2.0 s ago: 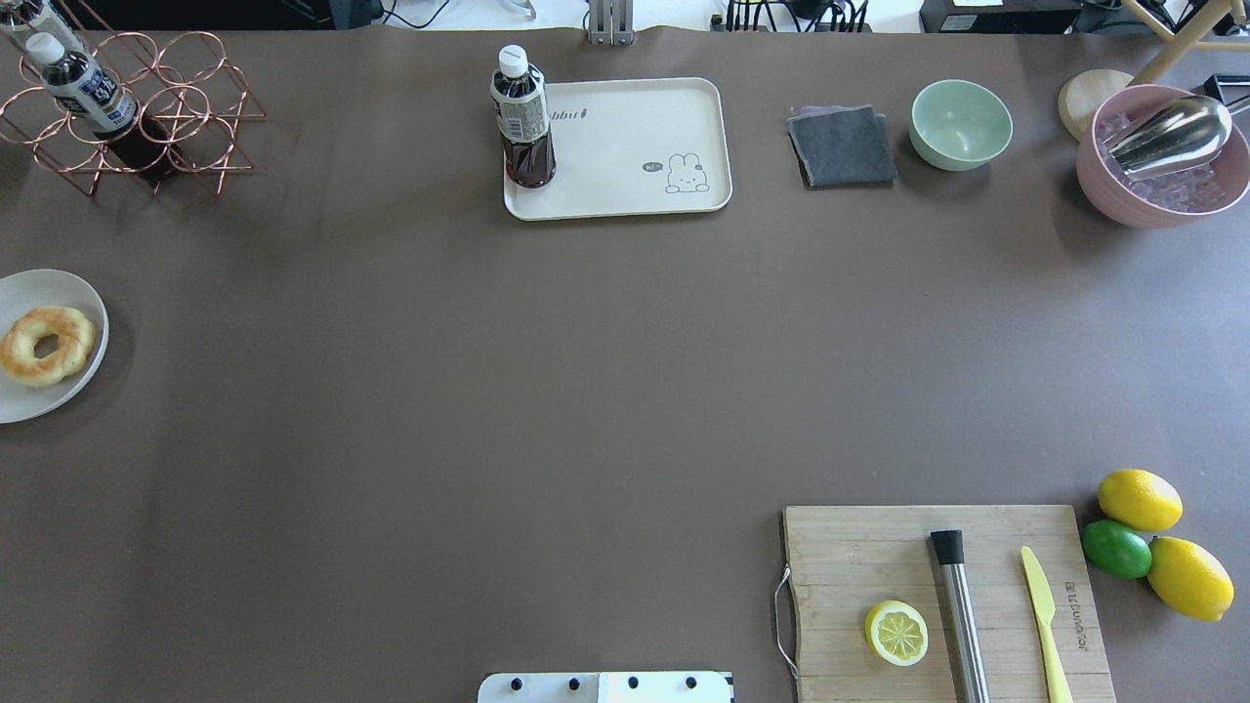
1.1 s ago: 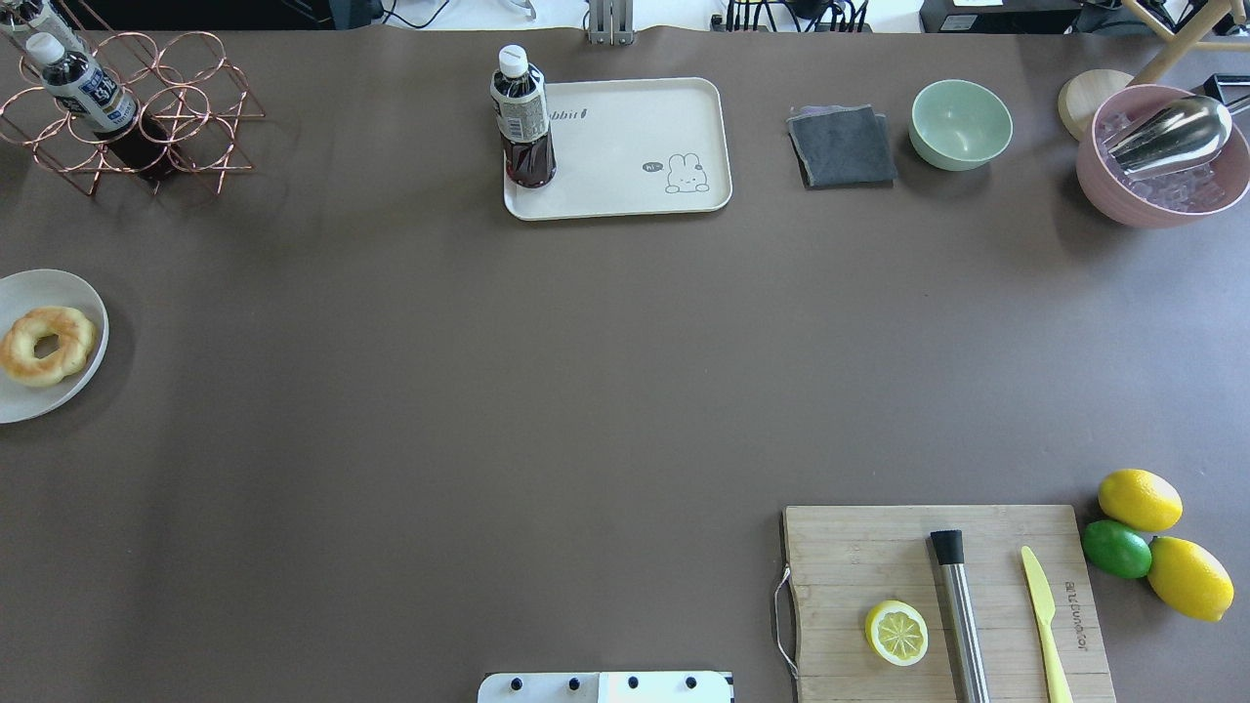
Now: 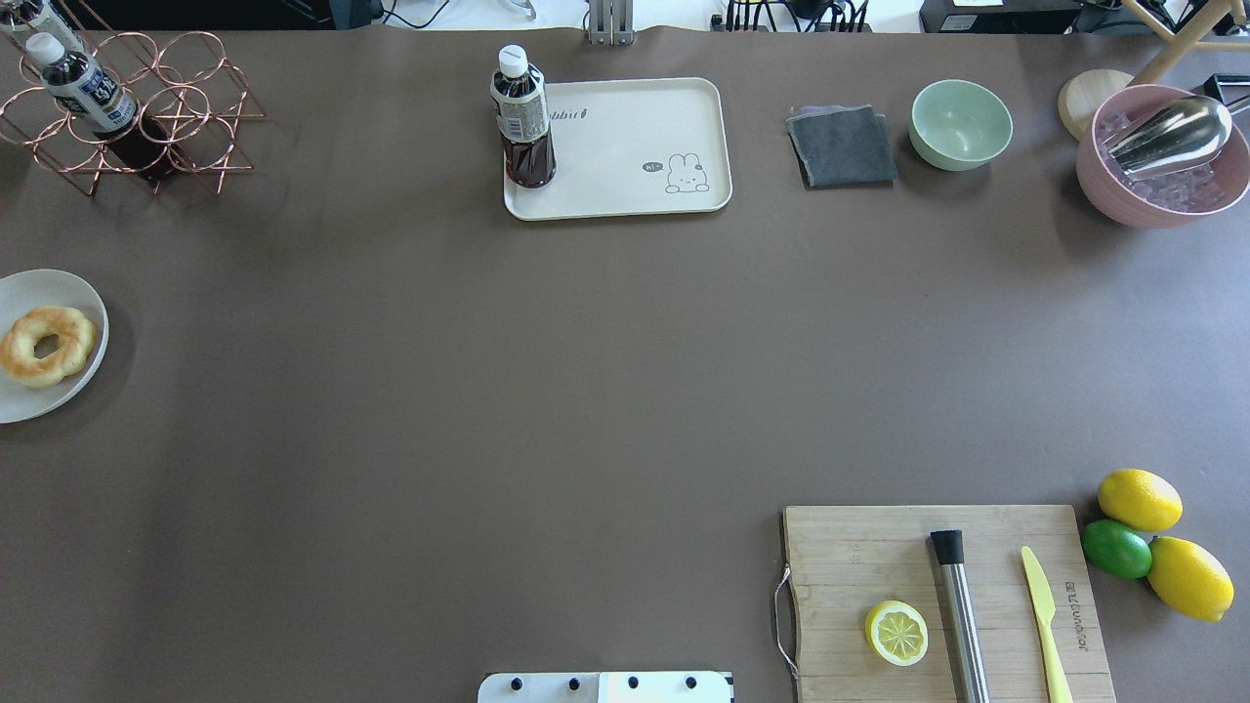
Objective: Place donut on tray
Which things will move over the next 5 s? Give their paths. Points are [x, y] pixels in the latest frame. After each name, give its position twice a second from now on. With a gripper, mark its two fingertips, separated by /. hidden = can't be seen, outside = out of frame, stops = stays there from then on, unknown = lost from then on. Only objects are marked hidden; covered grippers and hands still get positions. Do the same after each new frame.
white round plate: [23, 346] [23, 346] [23, 346] [23, 346] [23, 346] [23, 346] [23, 346] [35, 364] [67, 326] [239, 319] [417, 328]
golden ring donut: [47, 346] [47, 346] [47, 346] [47, 346] [47, 346] [47, 346] [47, 346] [62, 363] [94, 323] [265, 312] [436, 320]
robot's left gripper: outside outside outside outside outside outside outside outside [40, 297]/[41, 297] [177, 324]/[179, 324] [322, 338]/[325, 337]
robot's right gripper: outside outside outside outside outside outside outside outside outside [1239, 274]/outside [1118, 281]/[1186, 297]

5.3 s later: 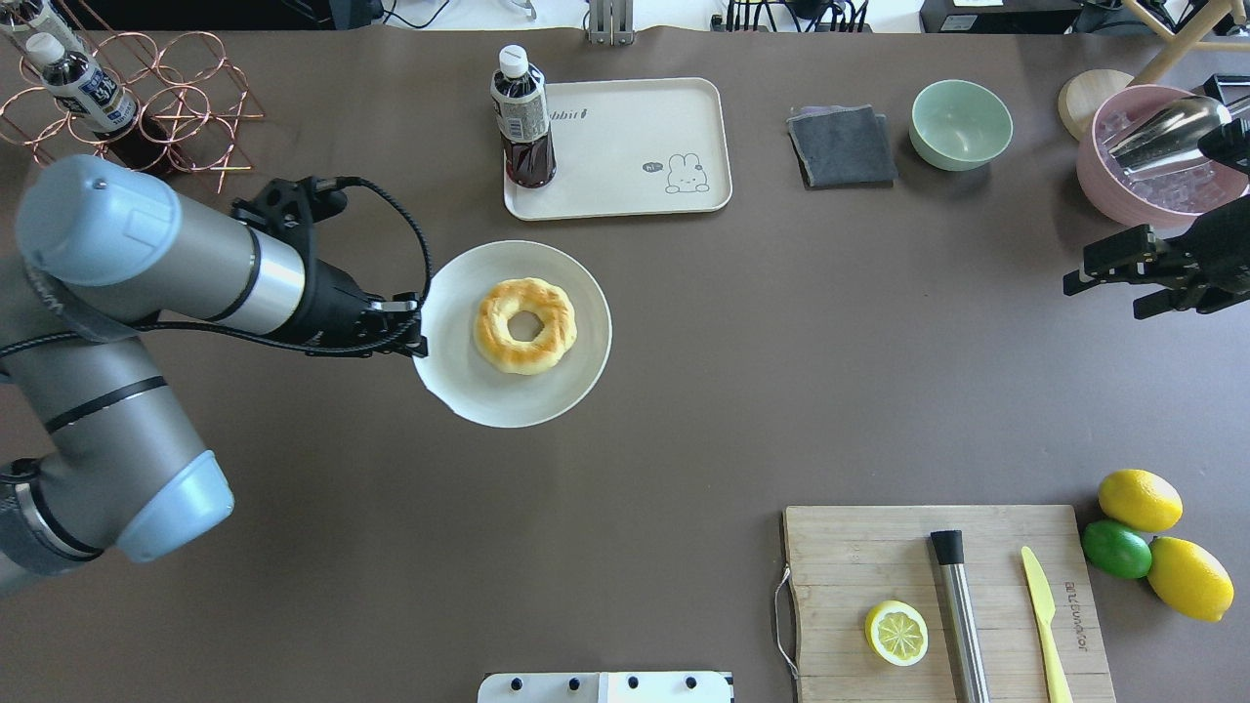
white round plate: [512, 334] [605, 353] [698, 371] [766, 385] stops
golden ring donut: [525, 326] [616, 345] [707, 364] [773, 376] stops
robot's left gripper: [430, 352]/[433, 351] [597, 396]/[600, 395] [673, 410]/[677, 409] [684, 409]/[687, 408] [683, 410]/[686, 409] [682, 411]/[685, 410] [682, 411]/[685, 410] [682, 411]/[685, 410] [681, 411]/[684, 411] [681, 411]/[684, 410] [666, 410]/[682, 407]
robot's right gripper: [1070, 287]/[1137, 307] [992, 299]/[1059, 323] [926, 323]/[994, 343] [887, 362]/[956, 378] [851, 388]/[921, 405] [836, 393]/[905, 413] [827, 395]/[891, 417] [836, 403]/[870, 415] [840, 405]/[863, 414] [842, 405]/[858, 412] [846, 406]/[849, 408]

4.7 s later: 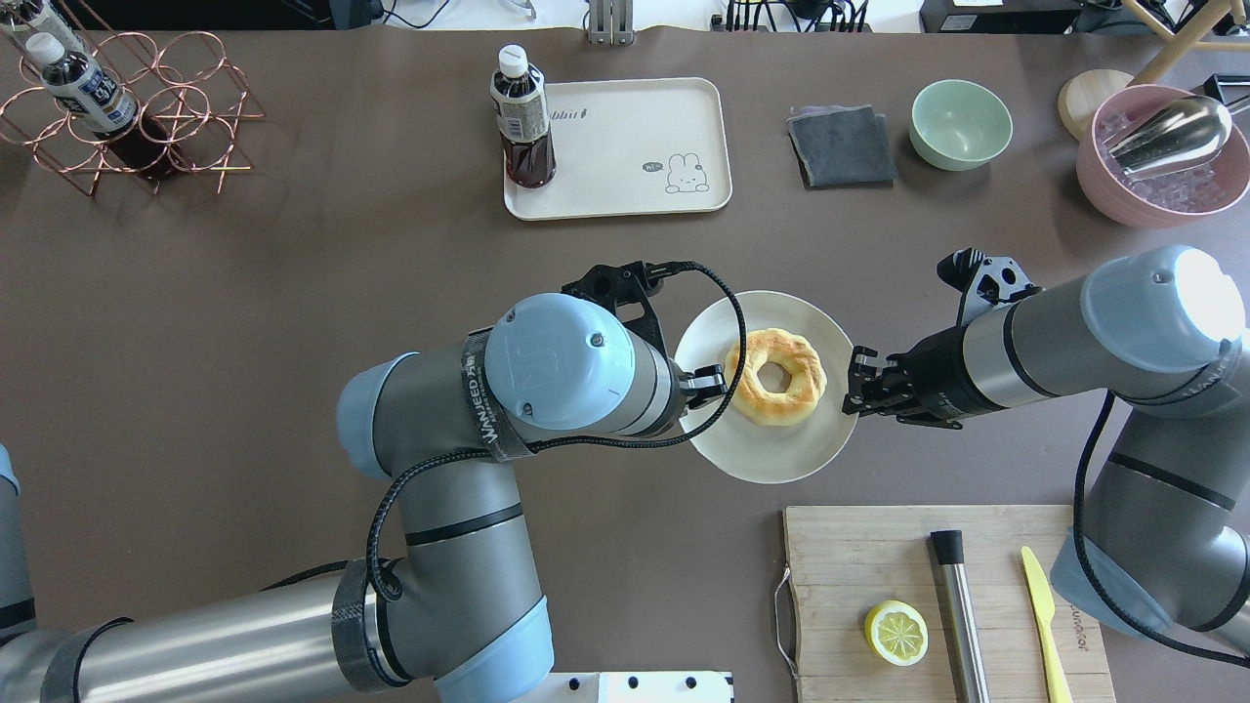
white round plate: [766, 387] [764, 376] [767, 367] [774, 312] [712, 164] [664, 112] [648, 135] stops
golden ring donut: [774, 377] [768, 366] [773, 355] [780, 304] [720, 159] [674, 110] [656, 135] [655, 146] stops
robot's left gripper: [682, 411]/[685, 410] [625, 404]/[661, 400] [476, 367]/[554, 370] [320, 303]/[389, 321] [250, 287]/[314, 309] [246, 285]/[310, 307] [246, 285]/[310, 307] [243, 285]/[306, 308] [103, 255]/[162, 283] outside outside
robot's right gripper: [846, 407]/[850, 409] [848, 404]/[851, 405] [858, 380]/[861, 382] [826, 272]/[828, 274] [740, 172]/[742, 174] [705, 166]/[706, 169] [673, 188]/[682, 202] [692, 155]/[731, 202] [905, 167]/[966, 203] [1204, 207]/outside outside

